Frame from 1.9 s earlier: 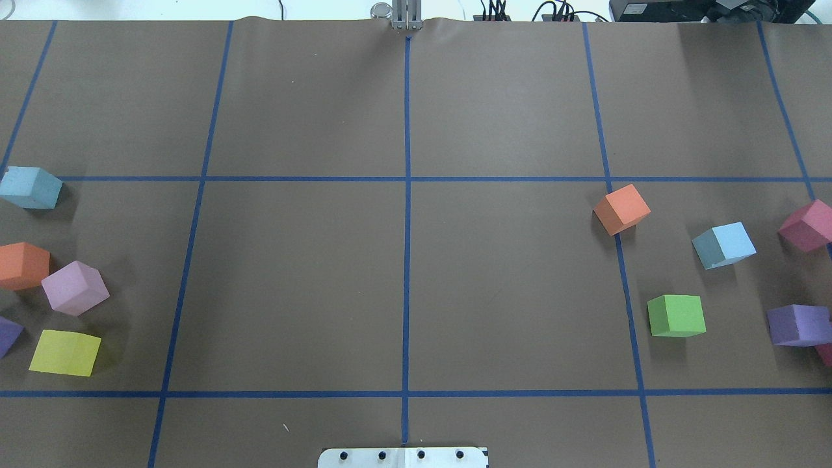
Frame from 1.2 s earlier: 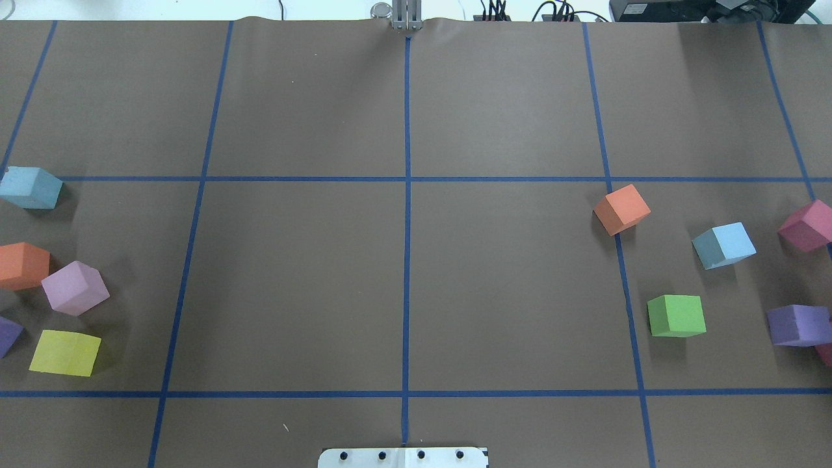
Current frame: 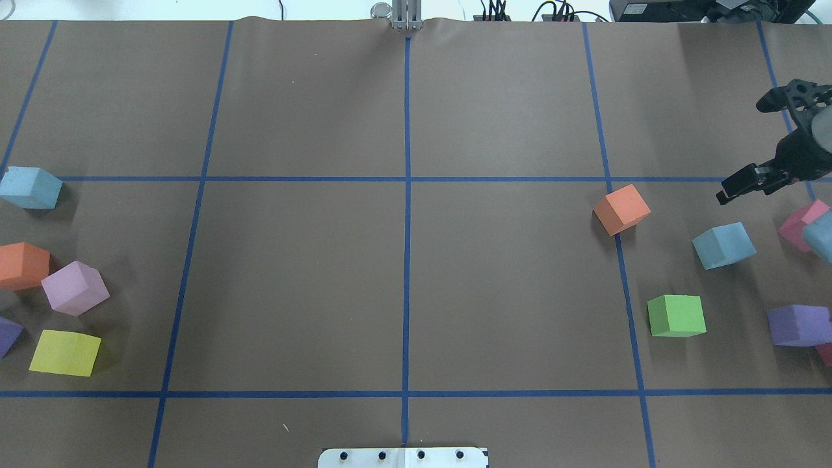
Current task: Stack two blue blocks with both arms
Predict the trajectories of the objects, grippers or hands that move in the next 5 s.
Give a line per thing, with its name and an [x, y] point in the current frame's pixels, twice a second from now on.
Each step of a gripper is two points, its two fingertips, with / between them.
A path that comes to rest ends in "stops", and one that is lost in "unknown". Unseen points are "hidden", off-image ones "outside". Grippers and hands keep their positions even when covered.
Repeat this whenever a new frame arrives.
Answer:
light blue block: [724, 246] [724, 246] [724, 246] [724, 246] [724, 246] [724, 246] [722, 242] [721, 225] [692, 186] [607, 189] [510, 224]
robot's left gripper: outside outside outside outside outside outside outside outside outside outside outside/[16, 143]
robot's right gripper: [720, 200]/[761, 191] [711, 221]/[752, 209] [710, 236]/[751, 224] [705, 245]/[747, 232] [702, 252]/[744, 238] [700, 254]/[739, 241] [702, 252]/[728, 243] [698, 239]/[723, 232] [677, 189]/[707, 184] [573, 188]/[607, 186] [487, 231]/[521, 232]

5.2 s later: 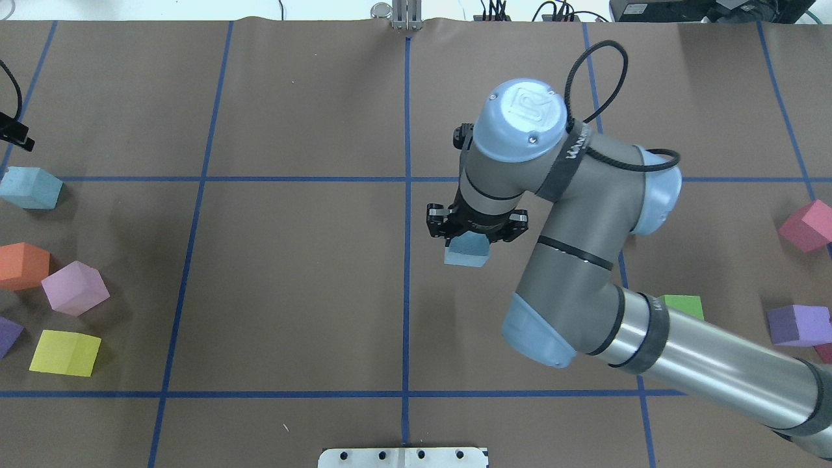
light blue block: [468, 243] [445, 241] [423, 239] [409, 237] stops
light blue block: [30, 187] [30, 187] [30, 187] [28, 187] [27, 187] [27, 187] [25, 187] [24, 187] [28, 185] [91, 150] [173, 133]
robot's left gripper: outside/[31, 148] [6, 154]/[51, 160] outside/[46, 167] outside/[40, 175] outside/[46, 180] outside/[46, 185] outside/[46, 189] [6, 185]/[44, 190] [22, 180]/[50, 184] [80, 142]/[108, 141] [215, 151]/[247, 144]
robot's right gripper: [455, 242]/[488, 243] [407, 245]/[438, 248] [399, 242]/[429, 245] [392, 239]/[422, 241] [395, 241]/[424, 242] [397, 242]/[426, 243] [390, 230]/[437, 231] [404, 201]/[453, 203] [474, 143]/[526, 143] [630, 78]/[684, 71] [755, 55]/[808, 44]

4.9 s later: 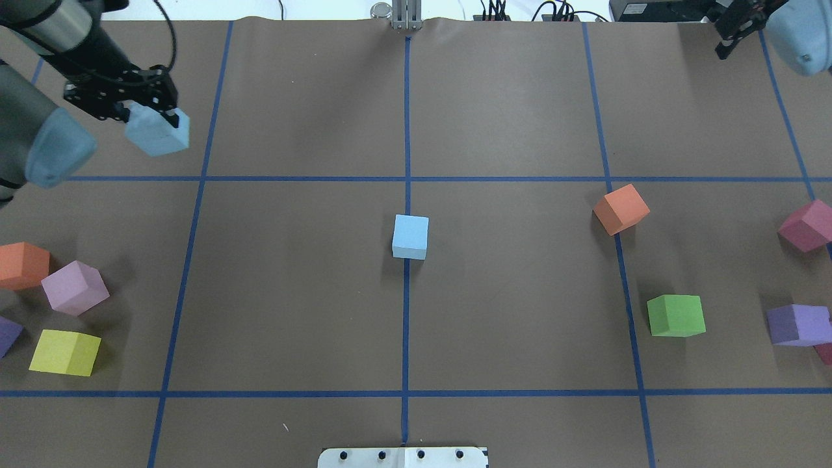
light blue block: [157, 129] [309, 172] [386, 201] [403, 209] [408, 217] [407, 225] stops
robot's left gripper: [196, 145]/[229, 139] [323, 178]/[355, 171] [372, 205]/[404, 199] [390, 207]/[421, 202] [390, 211]/[421, 209] [390, 223]/[421, 222] [394, 226]/[424, 225] [393, 226]/[426, 224] [387, 222]/[439, 220] [355, 179]/[412, 177] [181, 102]/[239, 108]
robot's right gripper: [746, 55]/[799, 44] [815, 67]/outside outside stops

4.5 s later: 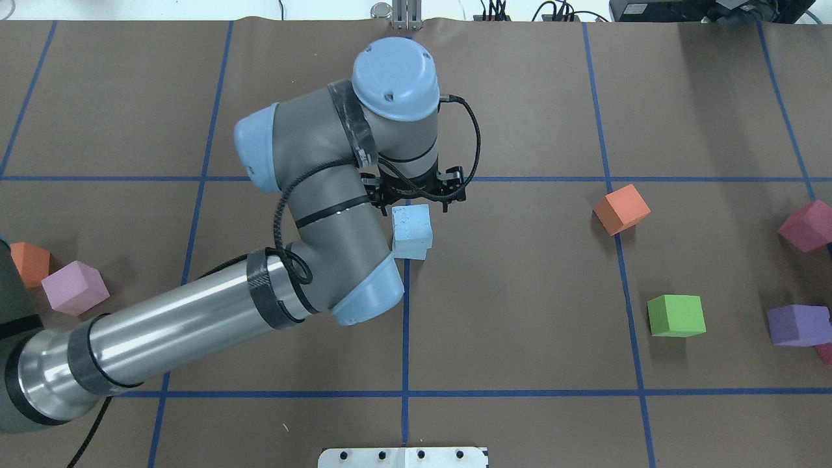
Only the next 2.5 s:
robot's left gripper: [346, 173]/[403, 171] [167, 98]/[225, 104] outside/[21, 90] outside outside outside

